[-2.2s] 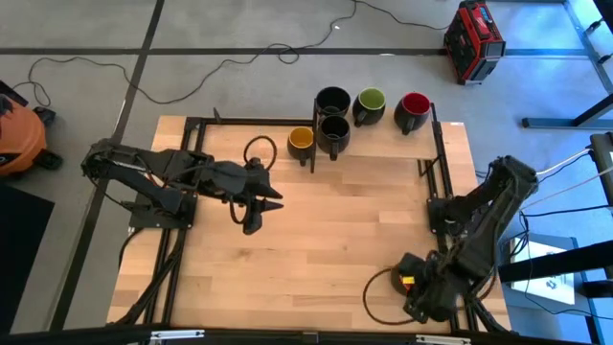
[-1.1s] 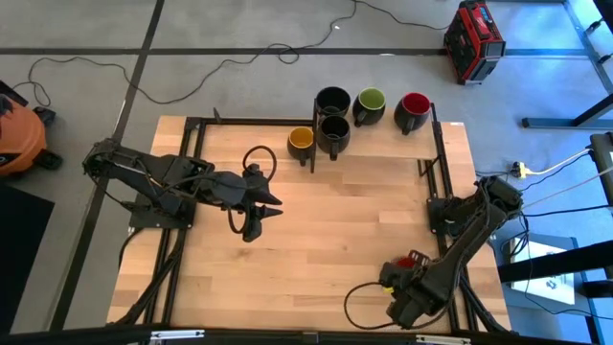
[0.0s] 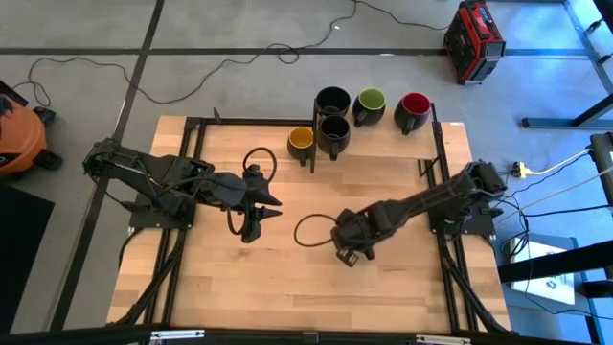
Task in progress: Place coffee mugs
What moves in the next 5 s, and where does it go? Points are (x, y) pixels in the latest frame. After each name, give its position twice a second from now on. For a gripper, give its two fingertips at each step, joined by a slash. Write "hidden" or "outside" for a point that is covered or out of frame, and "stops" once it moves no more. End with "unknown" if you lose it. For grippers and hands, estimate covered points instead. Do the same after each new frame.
black mug with orange interior: (358, 233) (359, 232) (359, 232) (359, 232) (359, 232) (359, 232) (359, 231) (365, 210) (373, 174) (381, 139) (377, 138)
robot's left gripper: (281, 205)/(282, 213) (282, 205)/(282, 213) (281, 205)/(282, 212) (281, 205)/(282, 212) (281, 204)/(282, 212) (281, 201)/(282, 209) (282, 200)/(282, 207) (273, 180)/(274, 187) (255, 150)/(256, 157) (252, 138)/(254, 145) (252, 136)/(254, 144)
robot's right gripper: (354, 243)/(355, 242) (352, 240)/(356, 235) (376, 260)/(383, 252) (370, 260)/(383, 247) (366, 262)/(378, 252) (363, 252)/(374, 244) (365, 247)/(368, 246) (375, 232)/(378, 230) (383, 177)/(386, 176) (383, 157)/(386, 157) (377, 153)/(380, 152)

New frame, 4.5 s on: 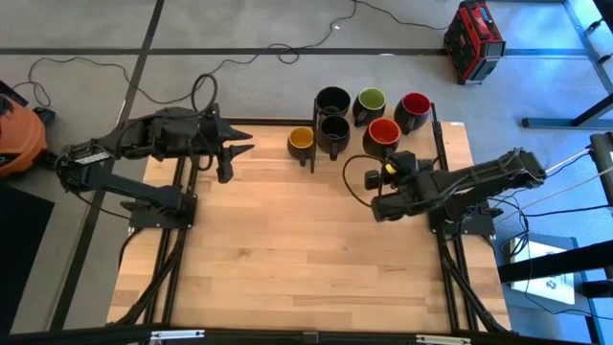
black mug with orange interior: (381, 139) (377, 138) (372, 138) stops
robot's left gripper: (252, 138)/(254, 145) (252, 136)/(254, 144) (253, 135)/(254, 143) (253, 134)/(255, 142) (253, 134)/(255, 142) (254, 135)/(256, 142) (260, 136)/(262, 145) (276, 131)/(282, 140) (285, 129)/(292, 134) (288, 127)/(295, 131) (290, 132)/(296, 136)
robot's right gripper: (383, 157)/(386, 157) (377, 153)/(380, 152) (371, 155)/(374, 155) (369, 154)/(372, 154) (366, 156)/(375, 154) (376, 158)/(387, 155) (378, 154)/(390, 151) (398, 157)/(409, 151) (406, 151)/(416, 145) stops

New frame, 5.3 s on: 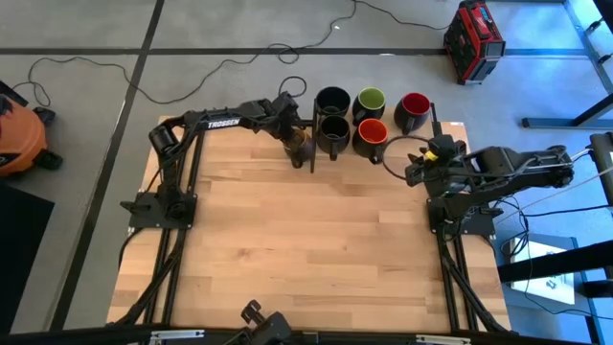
black mug with yellow interior: (299, 148) (291, 141) (290, 138) (289, 138) (289, 138) (289, 144) (286, 173) (288, 205) (295, 222) stops
robot's left gripper: (291, 136)/(292, 136) (281, 126)/(281, 127) (278, 121)/(279, 121) (280, 123)/(280, 123) (280, 123)/(280, 123) (280, 123)/(280, 123) (281, 159)/(282, 160) (286, 184)/(286, 185) (294, 204)/(294, 205) stops
robot's right gripper: (408, 155)/(418, 150) (417, 136)/(427, 136) (411, 127)/(419, 127) (417, 127)/(418, 127) (411, 125)/(411, 125) (406, 121)/(406, 121) (394, 151)/(394, 151) (367, 196)/(367, 196) (355, 230)/(355, 230) (351, 237)/(351, 237) (351, 238)/(351, 238)

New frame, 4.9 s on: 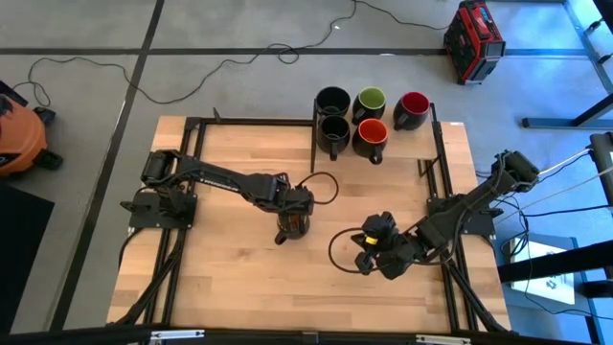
robot's left gripper: (292, 205)/(292, 206) (294, 203)/(295, 209) (280, 195)/(281, 203) (272, 202)/(273, 208) (281, 203)/(282, 209) (282, 208)/(282, 215) (281, 219)/(280, 226) (278, 224)/(277, 231) (271, 218)/(270, 225) stops
robot's right gripper: (351, 238)/(351, 238) (352, 242)/(352, 242) (335, 253)/(338, 245) (316, 238)/(323, 227) (312, 231)/(318, 220) (313, 231)/(319, 220) (313, 226)/(319, 215) (314, 224)/(320, 214) (315, 264)/(320, 251) (303, 258)/(312, 247) (300, 249)/(309, 239)

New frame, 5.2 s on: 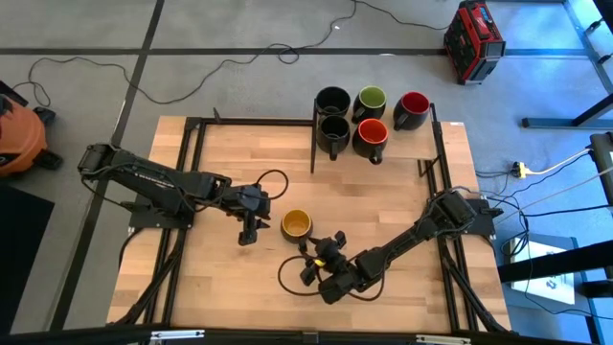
black mug with yellow interior: (297, 228) (295, 226) (294, 224) (320, 215) (352, 202) (375, 191) (381, 188) (380, 180) (393, 138) (411, 108) (415, 118)
robot's right gripper: (299, 248)/(308, 239) (299, 244)/(307, 237) (302, 239)/(304, 237) (318, 236)/(320, 234) (359, 217)/(361, 216) (382, 209)/(385, 208) (387, 205)/(390, 204) (391, 200)/(393, 198) (390, 157)/(393, 155) (423, 122)/(426, 121) (420, 136)/(424, 135)

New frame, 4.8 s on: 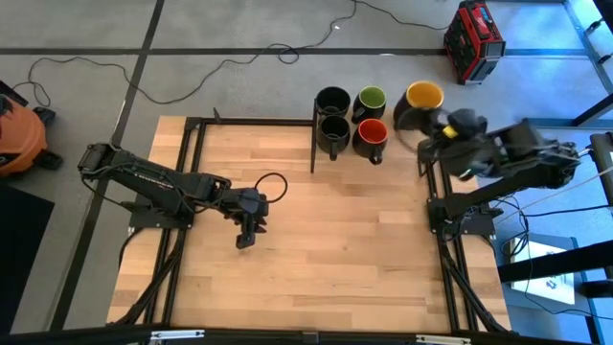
black mug with yellow interior: (419, 106) (410, 135) (412, 138) stops
robot's left gripper: (266, 226)/(266, 232) (266, 225)/(266, 232) (267, 225)/(266, 232) (267, 224)/(267, 230) (268, 222)/(267, 229) (268, 222)/(267, 229) (268, 222)/(267, 229) (268, 222)/(267, 229) (270, 223)/(269, 227) (262, 198)/(262, 199) (258, 176)/(258, 178)
robot's right gripper: (426, 124)/(429, 123) (414, 151)/(417, 150) (414, 157)/(417, 156) (411, 158)/(414, 158) (412, 156)/(415, 156) (410, 156)/(415, 156) (408, 157)/(420, 156) (412, 150)/(424, 148) (373, 169)/(377, 161) (387, 183)/(387, 182) (408, 185)/(407, 184)

